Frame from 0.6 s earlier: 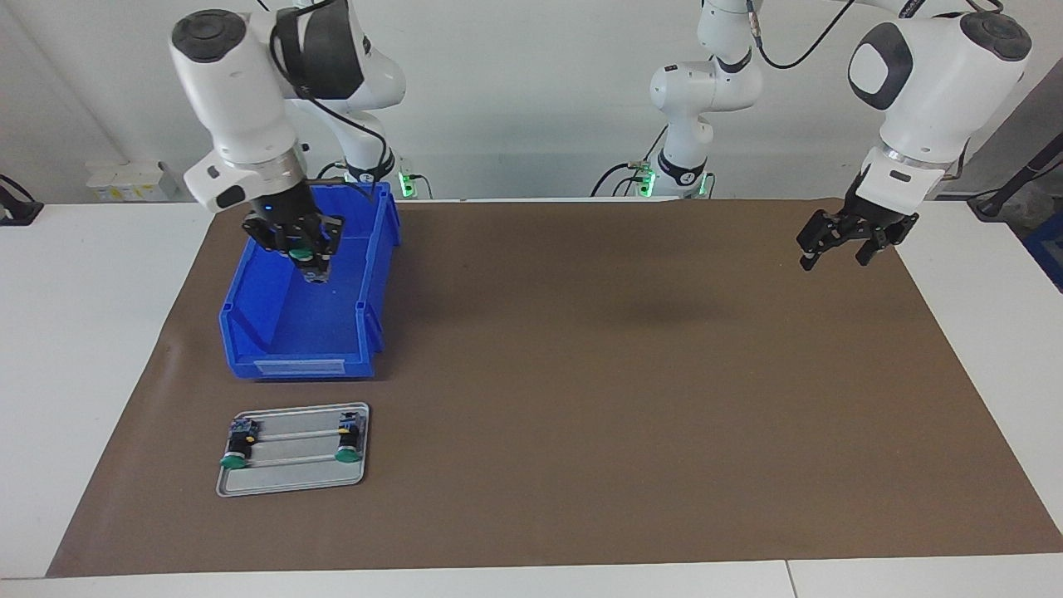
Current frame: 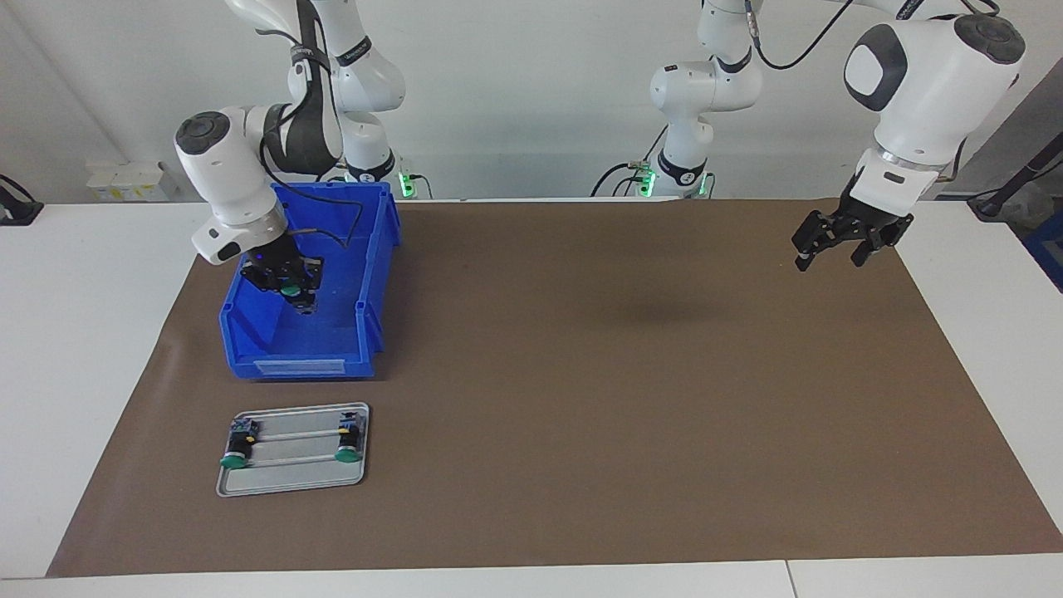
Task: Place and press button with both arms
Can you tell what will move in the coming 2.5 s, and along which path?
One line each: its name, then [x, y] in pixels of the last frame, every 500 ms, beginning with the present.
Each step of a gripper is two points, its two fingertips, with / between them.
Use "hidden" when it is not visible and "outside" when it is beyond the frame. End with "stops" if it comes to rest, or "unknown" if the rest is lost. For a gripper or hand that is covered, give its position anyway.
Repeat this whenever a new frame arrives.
green-capped push button: [297, 299] [308, 306] [318, 313] [326, 317] stops
robot's left gripper: [806, 266]/[858, 261] [801, 266]/[854, 261] [800, 266]/[853, 262] [802, 266]/[855, 261] [809, 257]/[863, 252] [821, 243]/[877, 237]
robot's right gripper: [293, 300]/[311, 300] [308, 320]/[325, 320] [297, 318]/[335, 318] [259, 299]/[310, 299] [226, 240]/[283, 245] [209, 187]/[271, 196]

